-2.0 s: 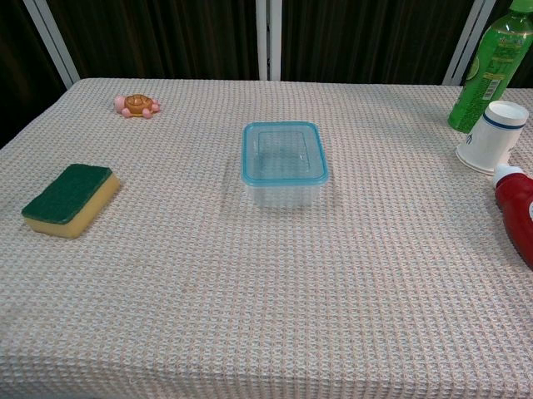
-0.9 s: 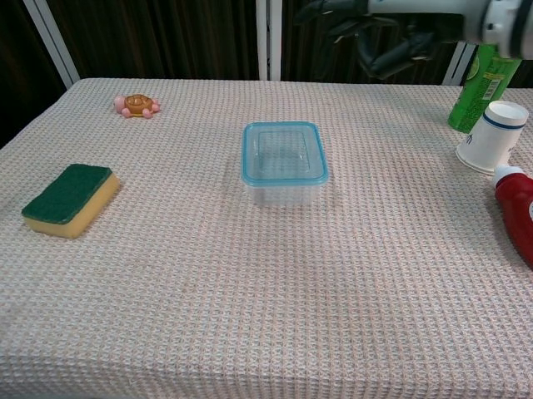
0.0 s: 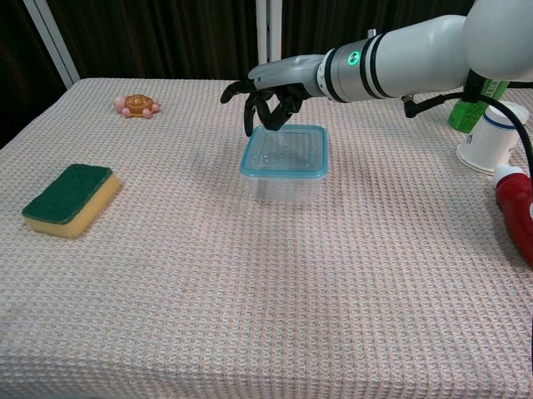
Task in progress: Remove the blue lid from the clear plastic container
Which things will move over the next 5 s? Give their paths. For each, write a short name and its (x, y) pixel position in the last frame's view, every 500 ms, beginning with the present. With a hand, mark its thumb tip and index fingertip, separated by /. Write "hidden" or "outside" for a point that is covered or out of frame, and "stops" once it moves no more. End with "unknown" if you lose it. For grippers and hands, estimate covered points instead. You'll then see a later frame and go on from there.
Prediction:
clear plastic container: (284, 165) (346, 183) (396, 234) (394, 233) (360, 219) (312, 197) (306, 192) stops
blue plastic lid: (285, 151) (347, 164) (397, 225) (394, 224) (360, 209) (312, 187) (306, 184) stops
left robot hand: outside outside outside outside outside outside (99, 176)/(155, 62) (241, 199)/(294, 104) (276, 214)/(309, 130) (276, 218)/(303, 137) (275, 220)/(297, 144)
right robot hand: (260, 105)/(248, 135) (338, 112)/(322, 145) (367, 150)/(326, 72) (451, 214)/(401, 109) (419, 249)/(366, 146) (381, 221)/(335, 121) (409, 206)/(366, 101) outside outside outside outside

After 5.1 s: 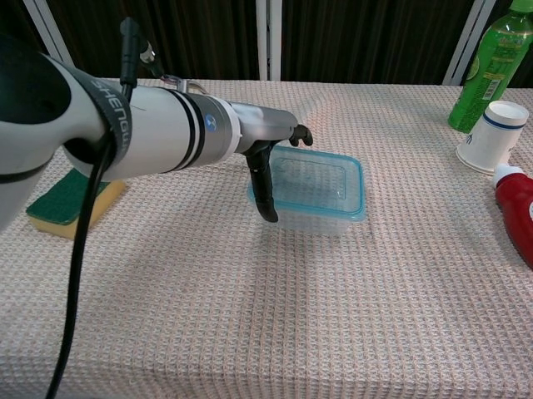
clear plastic container: (306, 192) (301, 185) (292, 186) (290, 186) (289, 186) (288, 186) (288, 187) (291, 192) (290, 192) (291, 198) (286, 200)
blue plastic lid: (306, 183) (301, 175) (292, 175) (290, 176) (289, 175) (288, 173) (288, 172) (291, 174) (289, 171) (292, 155) (304, 133)
left robot hand: (275, 220)/(296, 145) (277, 212)/(287, 150) (266, 213)/(279, 152) (264, 214)/(278, 153) (264, 214)/(278, 154) (263, 215)/(277, 155) (262, 216)/(279, 155) (264, 221)/(284, 157) (258, 221)/(283, 158) (246, 212)/(277, 139) (206, 178)/(232, 101)
right robot hand: outside (458, 197)/(434, 125) (362, 210)/(342, 159) (339, 218)/(319, 173) (338, 212)/(318, 169) (336, 204)/(317, 159) (335, 197)/(317, 152) (327, 194)/(316, 152) (315, 188)/(310, 156) (310, 163)/(318, 153) (324, 136)/(332, 122)

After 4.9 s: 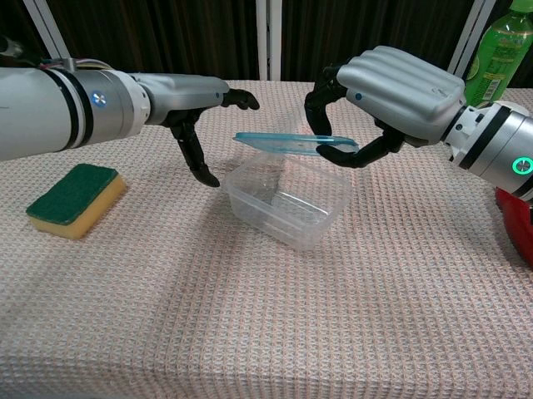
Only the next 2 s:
blue plastic lid: (296, 144) (338, 89) (380, 115) (376, 160) (373, 170)
left robot hand: (217, 185)/(245, 108) (162, 150)/(182, 72) (97, 135)/(107, 50) outside outside
right robot hand: (317, 149)/(326, 136) (352, 86)/(356, 67) (382, 113)/(379, 96) (421, 165)/(388, 91) outside

